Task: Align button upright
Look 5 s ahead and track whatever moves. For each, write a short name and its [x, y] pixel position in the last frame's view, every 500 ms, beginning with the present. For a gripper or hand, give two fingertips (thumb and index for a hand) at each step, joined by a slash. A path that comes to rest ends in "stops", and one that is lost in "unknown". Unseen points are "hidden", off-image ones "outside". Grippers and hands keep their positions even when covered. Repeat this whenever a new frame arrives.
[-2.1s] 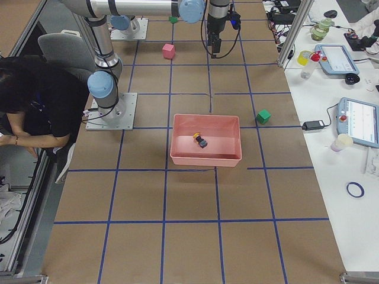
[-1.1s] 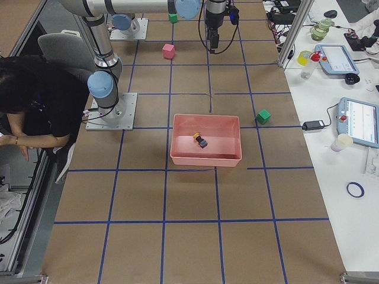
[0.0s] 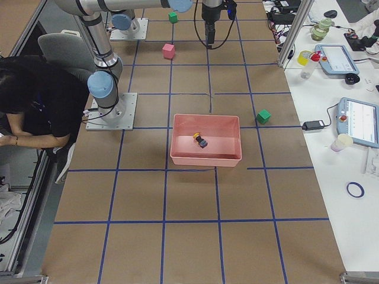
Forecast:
seated person's right hand: outside outside outside [32, 148]/[29, 160] [32, 148]/[36, 155] [33, 149]/[40, 153] [33, 149]/[38, 154] [34, 149]/[37, 156] outside outside outside
robot's right gripper: [208, 36]/[209, 49] [213, 44]/[210, 56] [224, 54]/[216, 67] [228, 78]/[218, 91] [223, 103]/[210, 113] [219, 117]/[204, 123] [212, 124]/[197, 130] [210, 129]/[196, 135] [208, 131]/[194, 136] [204, 135]/[196, 138] [206, 133]/[201, 135]

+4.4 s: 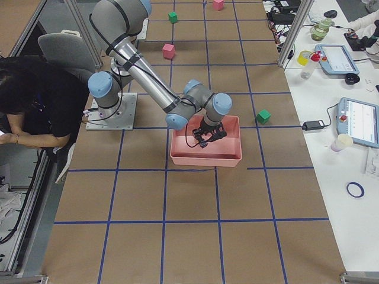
black push button with yellow cap: [200, 140] [205, 138] [211, 135] [216, 121] [221, 97] [224, 77] [223, 68] [222, 59] stops
seated person's right hand: outside outside [31, 148]/[26, 162] [32, 148]/[29, 160] [33, 148]/[36, 155] [33, 147]/[40, 151] [33, 147]/[39, 151] [33, 147]/[37, 150] [33, 148]/[34, 155] [33, 148]/[31, 160] outside
white-sleeved person's hand: outside outside outside outside outside outside outside [342, 9]/[337, 7] [349, 17]/[345, 18] [355, 25]/[352, 27] outside
robot's right gripper: [205, 134]/[195, 138] [205, 134]/[200, 136] [210, 130]/[205, 133] [215, 123]/[210, 125] [222, 98]/[218, 101] [220, 74]/[219, 77] [221, 60]/[222, 63] [218, 57]/[220, 60] [217, 58]/[218, 61] [217, 56]/[218, 59] [217, 53]/[220, 59]

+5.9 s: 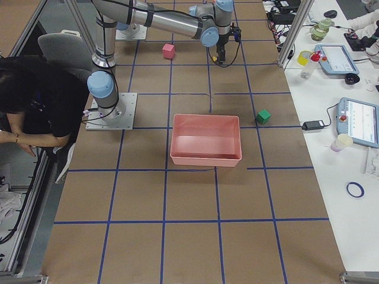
black push button with yellow cap: [219, 59] [219, 59] [219, 59] [219, 59] [219, 59] [219, 59] [219, 59] [220, 56] [221, 52] [221, 48] hidden
seated person's right hand: [32, 149]/[35, 156] [34, 149]/[37, 157] [34, 148]/[36, 158] [34, 147]/[33, 158] [34, 146]/[31, 159] [34, 147]/[32, 160] [35, 146]/[38, 153] [35, 146]/[40, 150] stops
robot's left gripper: outside outside/[202, 5] [203, 21]/[204, 29] [204, 36]/[207, 44] [207, 49]/[209, 56] [209, 54]/[211, 61] [213, 56]/[214, 62] [213, 57]/[214, 62] [219, 52]/[219, 56] [216, 46]/[217, 49] [207, 47]/[210, 50]
robot's right gripper: [219, 53]/[220, 63] [218, 57]/[218, 69] [219, 57]/[219, 69] [223, 56]/[225, 67] [223, 55]/[225, 66] [222, 54]/[223, 65] [217, 53]/[219, 64] [215, 49]/[218, 60] [213, 49]/[215, 60] [209, 49]/[211, 60] [207, 48]/[209, 59]

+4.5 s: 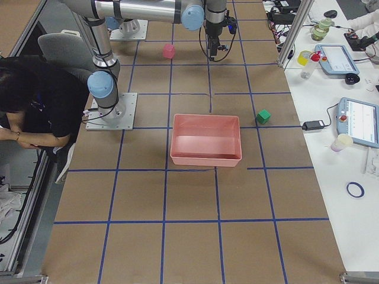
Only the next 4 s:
black push button with yellow cap: [221, 47] hidden hidden hidden hidden [211, 60] stops
seated person's left hand: outside outside outside outside outside [0, 149]/[0, 155] [0, 145]/[0, 150] [0, 140]/[0, 146] [0, 137]/[0, 142]
white-sleeved person's hand: outside outside outside outside outside [329, 13]/[323, 11] [322, 16]/[316, 14] [320, 18]/[314, 16] [351, 17]/[346, 17]
robot's left gripper: [215, 46]/[217, 49] [206, 48]/[209, 50] [207, 51]/[211, 52] [207, 55]/[211, 56] [207, 51]/[216, 53] [214, 30]/[225, 32] [210, 3]/[215, 8] outside outside

